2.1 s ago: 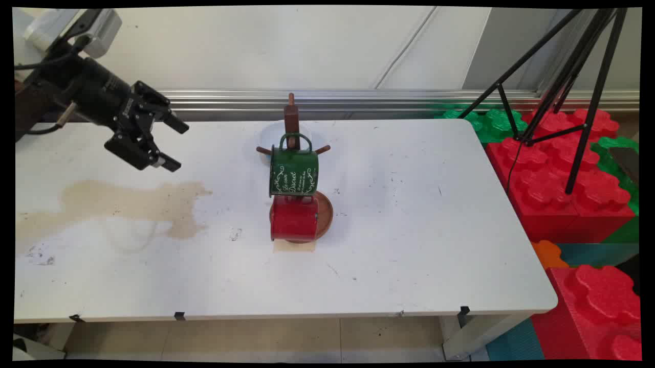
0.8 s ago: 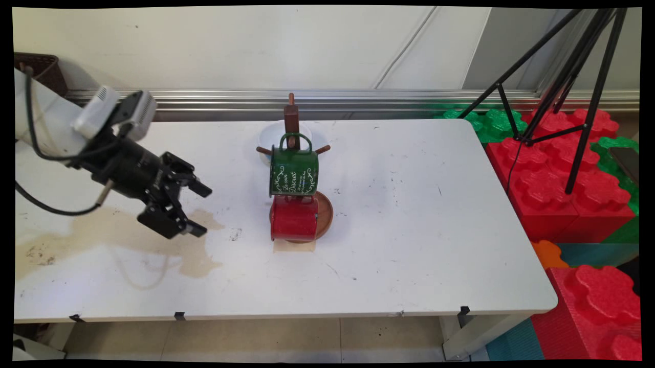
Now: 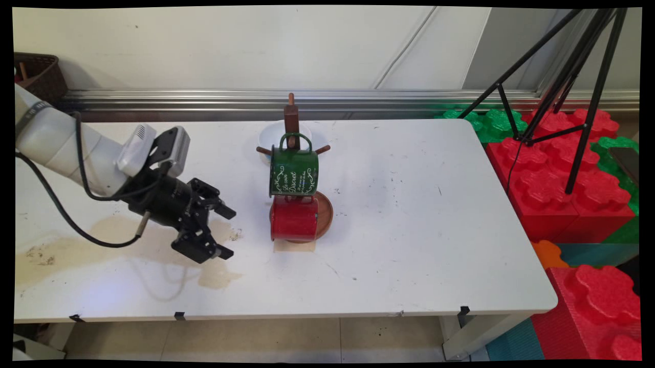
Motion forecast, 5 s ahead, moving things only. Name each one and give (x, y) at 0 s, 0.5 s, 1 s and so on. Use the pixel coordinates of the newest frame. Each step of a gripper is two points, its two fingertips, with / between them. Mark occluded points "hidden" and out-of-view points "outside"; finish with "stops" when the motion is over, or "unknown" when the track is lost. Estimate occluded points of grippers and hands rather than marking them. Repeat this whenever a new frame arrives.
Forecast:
black robot gripper: (233, 216)/(231, 255) (248, 214)/(247, 254) (256, 214)/(258, 253) (260, 217)/(263, 255) (264, 217)/(268, 255) (268, 217)/(274, 255) (272, 217)/(278, 253) (275, 218)/(281, 252) (277, 218)/(284, 252) (280, 220)/(287, 250) (285, 228)/(290, 244)

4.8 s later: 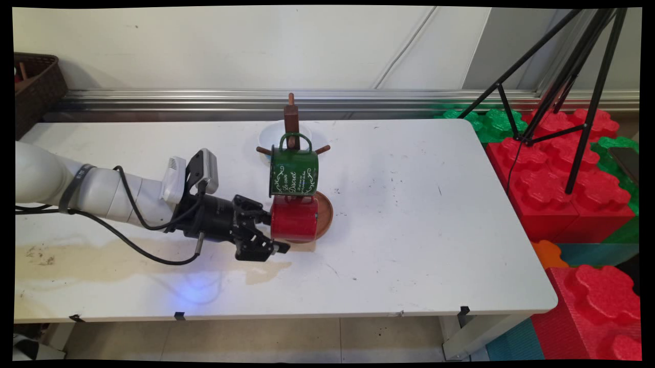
red mug: (295, 219) (300, 218) (299, 218) (300, 216) (303, 216) (301, 221) (299, 232) (294, 243) (284, 245) (270, 242) (255, 238)
green mug with white lettering: (294, 170) (298, 173) (295, 171) (294, 170) (289, 169) (282, 168) (279, 170) (292, 172) stops
black robot gripper: (283, 223)/(290, 247) (288, 234)/(290, 239) (287, 234)/(289, 239) (289, 231)/(290, 236) (290, 233)/(291, 238) (288, 239)/(289, 244) (284, 250)/(285, 255) (281, 262)/(280, 267) (269, 264)/(268, 269) (254, 261)/(252, 266) (237, 255)/(235, 260)

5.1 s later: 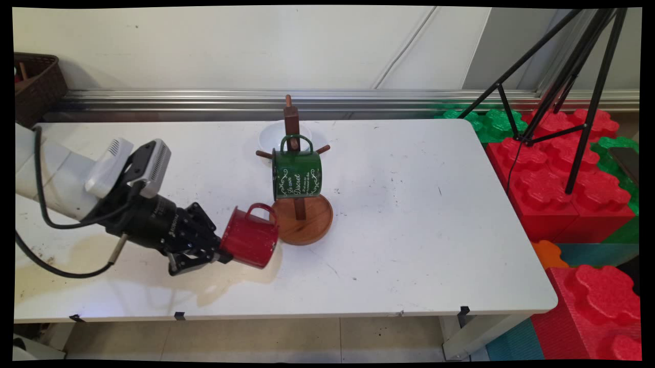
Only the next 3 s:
red mug: (251, 237) (230, 229) (205, 213) (183, 194) (172, 180) (172, 177) (179, 182)
black robot gripper: (232, 254)/(230, 259) (209, 244)/(206, 249) (183, 225)/(180, 230) (161, 206)/(158, 211) (154, 190)/(151, 194) (155, 187)/(152, 191) (163, 192)/(160, 196)

